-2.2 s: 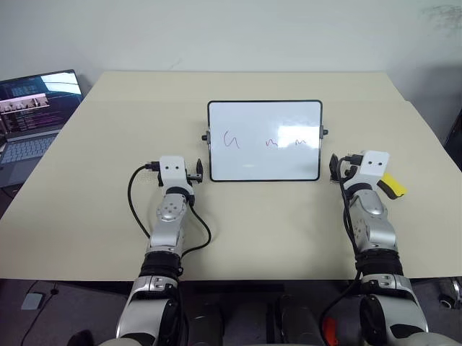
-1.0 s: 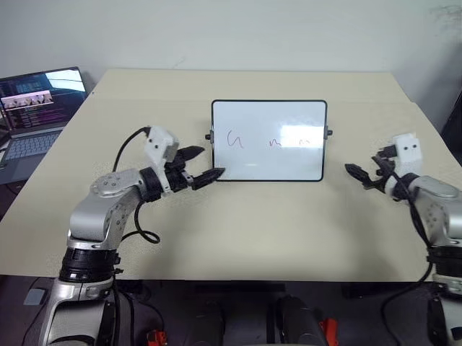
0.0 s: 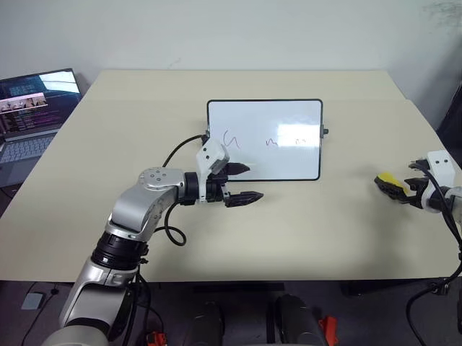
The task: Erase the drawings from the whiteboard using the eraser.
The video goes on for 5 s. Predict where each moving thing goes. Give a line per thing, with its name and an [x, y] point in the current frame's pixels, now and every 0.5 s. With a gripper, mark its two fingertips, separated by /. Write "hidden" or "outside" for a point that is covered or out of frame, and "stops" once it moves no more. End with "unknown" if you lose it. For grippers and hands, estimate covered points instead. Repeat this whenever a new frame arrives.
yellow and black eraser: [391, 185] [389, 185] [388, 184] [366, 172] [315, 145] [264, 118] [227, 118] hidden hidden hidden hidden
left gripper: [263, 195]/[250, 169] [260, 194]/[246, 168] [258, 194]/[244, 169] [246, 193]/[231, 168] [220, 188]/[202, 166] [193, 183]/[172, 163] [199, 180]/[178, 160] [204, 181]/[184, 159] stops
right gripper: [375, 180]/[410, 166] [374, 181]/[402, 171] [374, 184]/[394, 177] [352, 170]/[370, 166] [301, 146]/[317, 139] [251, 122]/[265, 112] [222, 123]/[232, 112] [216, 134]/[223, 122] [216, 142]/[222, 129] [218, 144]/[224, 131] [218, 146]/[223, 133]

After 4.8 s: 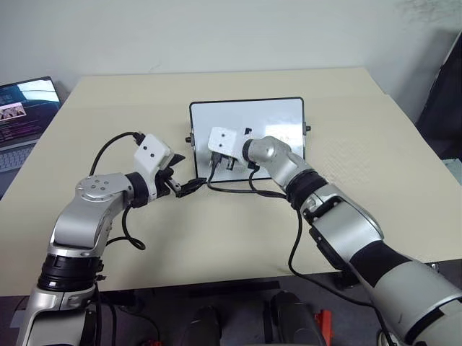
yellow and black eraser: hidden hidden hidden hidden hidden hidden hidden hidden hidden [250, 118] [309, 136]
left gripper: [206, 179]/[186, 157] [207, 179]/[186, 158] [208, 178]/[187, 156] [209, 177]/[188, 155] [209, 178]/[188, 157] [210, 181]/[190, 159] [207, 184]/[186, 163] [206, 184]/[185, 163] [206, 184]/[184, 163] [223, 170]/[204, 146] [219, 174]/[201, 149]
right gripper: [216, 149]/[221, 136] [221, 140]/[227, 127] [225, 137]/[232, 124] [226, 147]/[232, 134] [223, 134]/[230, 121] [212, 128]/[219, 116] [208, 126]/[215, 114] [209, 125]/[217, 113] [208, 127]/[215, 115] [246, 125]/[254, 111] [306, 143]/[314, 129]

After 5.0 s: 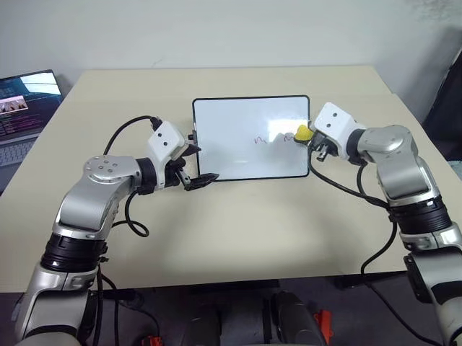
yellow and black eraser: [309, 136] [322, 136] [322, 133] [280, 118] [263, 130] [263, 139] [275, 129] hidden hidden hidden hidden
left gripper: [219, 174]/[201, 149] [206, 177]/[187, 151] [209, 175]/[190, 149] [212, 178]/[193, 153] [215, 185]/[198, 160] stops
right gripper: [306, 143]/[314, 129] [317, 143]/[326, 129] [315, 140]/[326, 126] [274, 124]/[283, 111] [259, 136]/[266, 123] [261, 145]/[266, 131] [272, 134]/[279, 120] [271, 138]/[276, 124] [270, 150]/[274, 136] [274, 153]/[276, 138] [266, 133]/[271, 120]

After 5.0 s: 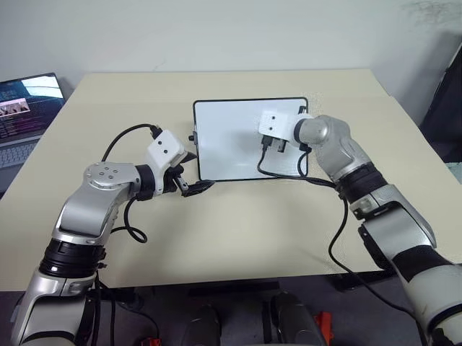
yellow and black eraser: hidden hidden [274, 119] [322, 130] [346, 132] [347, 124] [347, 113] [309, 130] [282, 138] hidden hidden
left gripper: [215, 182]/[198, 156] [215, 181]/[198, 156] [216, 177]/[198, 151] [210, 177]/[193, 150] [208, 174]/[190, 147] [210, 168]/[191, 140] [212, 159]/[191, 130] [214, 171]/[198, 142] [217, 174]/[200, 146] stops
right gripper: [266, 133]/[271, 120] [261, 151]/[263, 137] [262, 131]/[273, 115] [315, 137]/[324, 123] [342, 139]/[351, 125] [342, 131]/[351, 117] [340, 120]/[351, 106] [308, 137]/[314, 124] [281, 145]/[285, 130] [281, 139]/[284, 125] [293, 142]/[296, 128]

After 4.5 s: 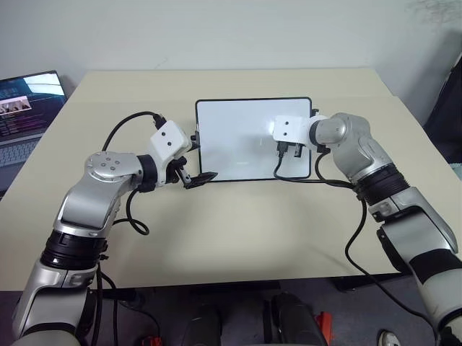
yellow and black eraser: hidden hidden hidden hidden hidden hidden hidden [355, 131] [381, 178] [391, 184] [399, 187]
left gripper: [218, 174]/[200, 146] [218, 173]/[200, 145] [218, 172]/[200, 145] [218, 173]/[200, 145] [218, 172]/[200, 145] [218, 172]/[200, 145] [219, 172]/[201, 145] [229, 177]/[214, 149] [262, 194]/[252, 164] [264, 196]/[254, 165] [266, 197]/[256, 167]
right gripper: [281, 139]/[284, 125] [293, 142]/[296, 128] [305, 146]/[308, 131] [297, 142]/[299, 128] [284, 144]/[286, 129] [284, 146]/[286, 132] [313, 145]/[316, 131] [350, 138]/[362, 125] [377, 181]/[389, 173] [384, 185]/[398, 178] [385, 190]/[408, 169]

